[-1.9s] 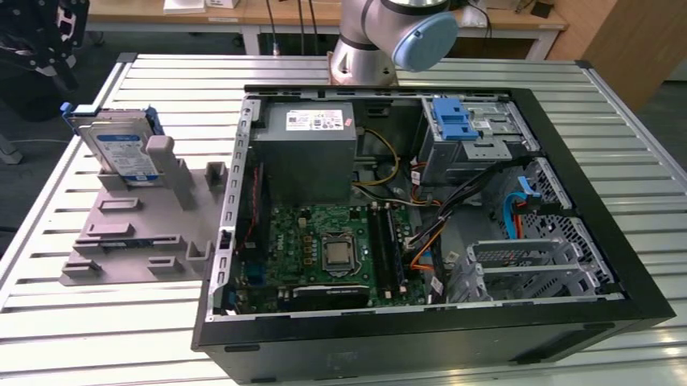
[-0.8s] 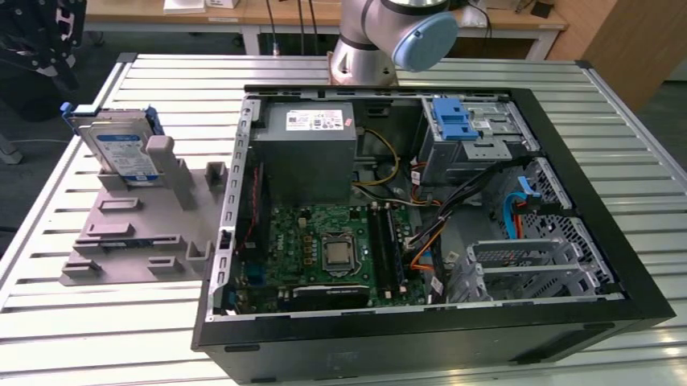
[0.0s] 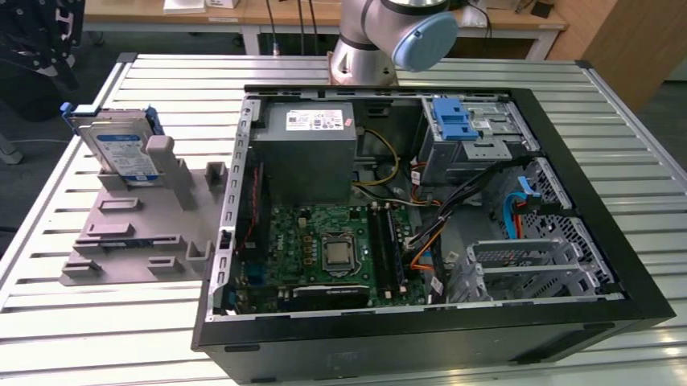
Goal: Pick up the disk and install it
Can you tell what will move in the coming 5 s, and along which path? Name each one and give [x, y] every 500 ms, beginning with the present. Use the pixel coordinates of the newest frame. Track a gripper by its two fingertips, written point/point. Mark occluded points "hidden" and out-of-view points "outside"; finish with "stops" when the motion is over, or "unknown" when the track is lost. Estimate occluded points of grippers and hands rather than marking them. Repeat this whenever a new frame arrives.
gripper: [73, 89]/[73, 89] [73, 89]/[73, 89] [73, 89]/[73, 89] [74, 89]/[73, 89] [76, 89]/[76, 90] [76, 90]/[75, 91] [73, 91]/[73, 91] [73, 91]/[73, 91] [73, 91]/[73, 91] [77, 88]/[69, 96] [80, 83]/[63, 100]

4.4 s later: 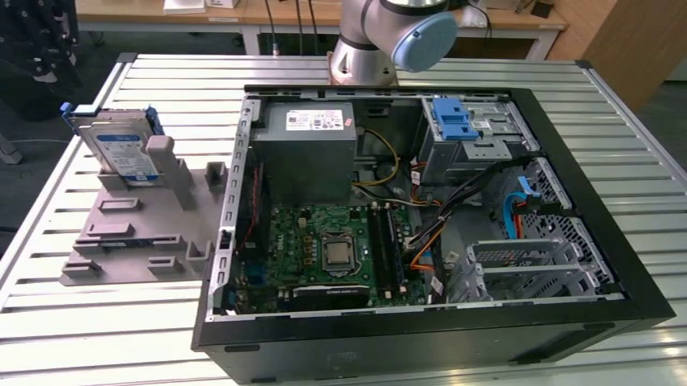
gripper: [76, 89]/[71, 94] [79, 84]/[64, 99] [81, 82]/[61, 103] [81, 84]/[63, 105] stops

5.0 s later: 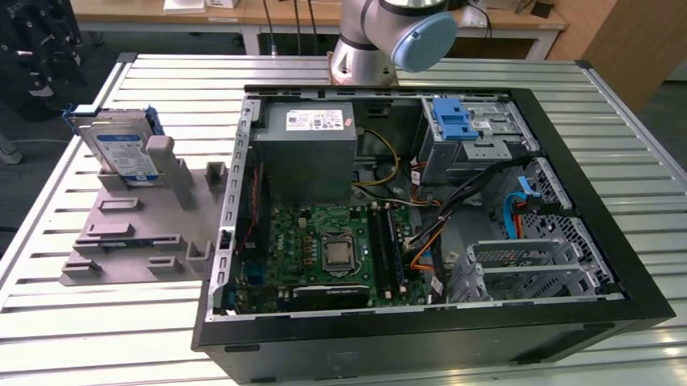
gripper: [82, 87]/[65, 109] [82, 87]/[65, 109] [82, 87]/[65, 109] [82, 87]/[65, 109] [81, 88]/[66, 109] [84, 88]/[69, 109] [87, 91]/[71, 115] [89, 93]/[74, 118] [90, 95]/[76, 119] stops

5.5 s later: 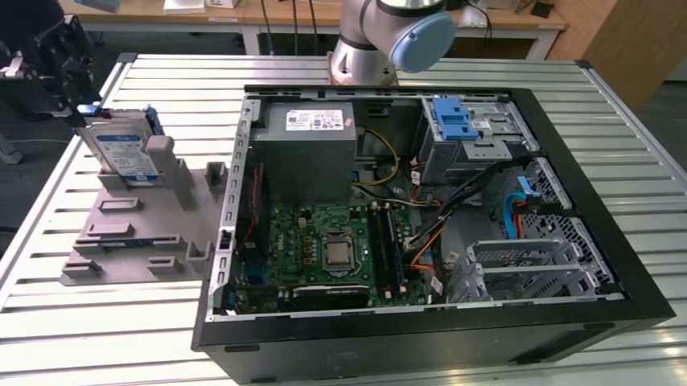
gripper: [95, 103]/[81, 127] [97, 107]/[84, 130] [98, 111]/[87, 131] [98, 112]/[87, 132] [99, 115]/[88, 135] [101, 118]/[90, 138] [102, 120]/[92, 140] stops

